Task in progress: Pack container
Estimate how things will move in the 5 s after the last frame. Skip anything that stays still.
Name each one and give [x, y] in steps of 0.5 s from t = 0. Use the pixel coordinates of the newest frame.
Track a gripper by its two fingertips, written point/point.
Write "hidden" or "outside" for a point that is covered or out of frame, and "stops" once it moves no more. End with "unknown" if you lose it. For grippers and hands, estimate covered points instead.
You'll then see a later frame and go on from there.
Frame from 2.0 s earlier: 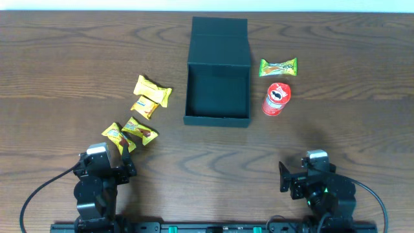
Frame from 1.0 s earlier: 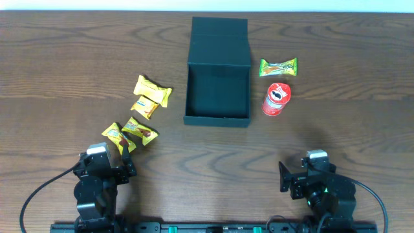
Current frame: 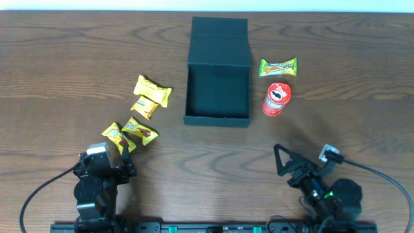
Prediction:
red Pringles can: [276, 99] [276, 99] [276, 99] [276, 99] [276, 99] [271, 89] [263, 72] [255, 56] [232, 66] [212, 74] [206, 72]
robot's right gripper: [277, 144]/[291, 151] [274, 114]/[294, 124] [270, 90]/[299, 101] [266, 97]/[296, 105] [262, 96]/[291, 103] [265, 99]/[286, 103] [260, 94]/[279, 99] [251, 54]/[268, 59] [229, 51]/[236, 59] [213, 72]/[217, 84] [207, 62]/[213, 77]

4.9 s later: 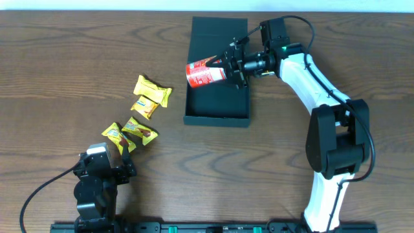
red Pringles can: [206, 72] [205, 72] [207, 78] [213, 82] [215, 84] [215, 84] [215, 84] [215, 84] [215, 84] [215, 84] [217, 96]
robot's right gripper: [207, 64]/[213, 79] [205, 64]/[211, 80] [206, 69]/[212, 86] [206, 61]/[213, 91] [194, 34]/[195, 43] [182, 38]/[184, 47] [181, 32]/[189, 40] [213, 41]/[229, 44] [223, 55]/[223, 55] [214, 71]/[214, 71] [216, 81]/[216, 81]

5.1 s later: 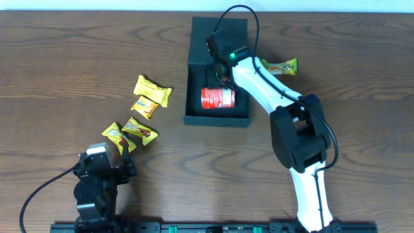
red Pringles can: [217, 98] [219, 105] [219, 107] [220, 104] [220, 102] [219, 102] [207, 102] [203, 104] [203, 103] [203, 105] [204, 107]
robot's right gripper: [217, 83]/[217, 83] [224, 96]/[224, 96] [242, 85]/[242, 85] [247, 89]/[247, 89] [241, 101]/[241, 101] [239, 97]/[239, 97] [226, 96]/[226, 96] [222, 101]/[222, 101] [228, 108]/[228, 108] [210, 78]/[210, 78] [200, 91]/[200, 91]

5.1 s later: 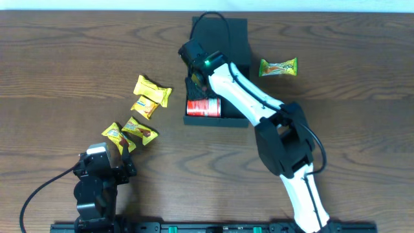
robot's left gripper: [92, 152]/[125, 146] [92, 152]/[125, 146] [92, 152]/[125, 146] [92, 152]/[125, 146] [92, 152]/[125, 146] [127, 148]/[148, 144] [136, 147]/[152, 142] [126, 136]/[151, 130] [116, 107]/[146, 111] [122, 103]/[150, 113] [139, 104]/[161, 116]
robot's right gripper: [202, 95]/[202, 95] [204, 98]/[204, 98] [211, 68]/[211, 68] [249, 77]/[249, 77] [281, 90]/[282, 89] [269, 106]/[316, 87] [304, 123]/[358, 102] [286, 107]/[337, 85] [240, 99]/[280, 79] [244, 102]/[284, 81] [245, 103]/[284, 81]

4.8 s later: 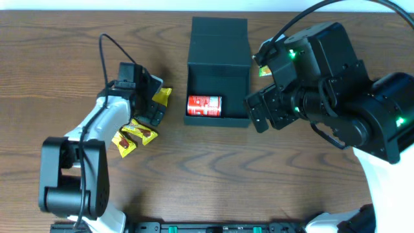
robot's left gripper: [135, 102]/[160, 115] [138, 103]/[159, 115] [136, 100]/[156, 110] [137, 104]/[154, 112] [139, 103]/[151, 108] [147, 84]/[159, 86] [210, 92]/[222, 95] [228, 101]/[240, 103] [226, 102]/[238, 104] [230, 107]/[243, 109] [228, 107]/[245, 109]
robot's right gripper: [244, 103]/[284, 81] [245, 103]/[284, 80] [245, 103]/[284, 80] [245, 103]/[284, 80] [245, 103]/[284, 80] [261, 92]/[301, 74] [320, 109]/[376, 94] [318, 111]/[373, 96] [316, 113]/[370, 97] stops

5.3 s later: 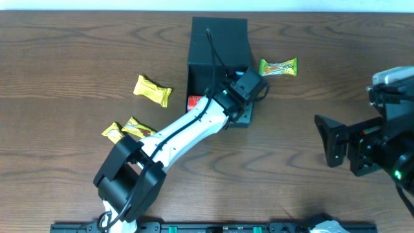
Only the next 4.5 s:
green snack bar: [278, 67] [278, 67] [278, 67] [278, 67] [278, 67] [277, 66] [277, 66] [277, 66] [274, 64] [272, 44]
robot's left gripper: [224, 105]/[244, 109] [166, 75]/[189, 75] [128, 70]/[156, 62] [130, 70]/[157, 63] [129, 73]/[157, 66] [128, 72]/[158, 66] [128, 71]/[158, 66] [128, 71]/[158, 66] [128, 71]/[158, 66] [123, 65]/[155, 60]
robot's right gripper: [316, 112]/[371, 97] [315, 95]/[370, 85] [282, 49]/[317, 56] [275, 44]/[289, 61] [270, 56]/[276, 70] [273, 60]/[276, 68] [274, 62]/[277, 69] [275, 63]/[277, 67] [276, 65]/[276, 65] [278, 45]/[278, 45]

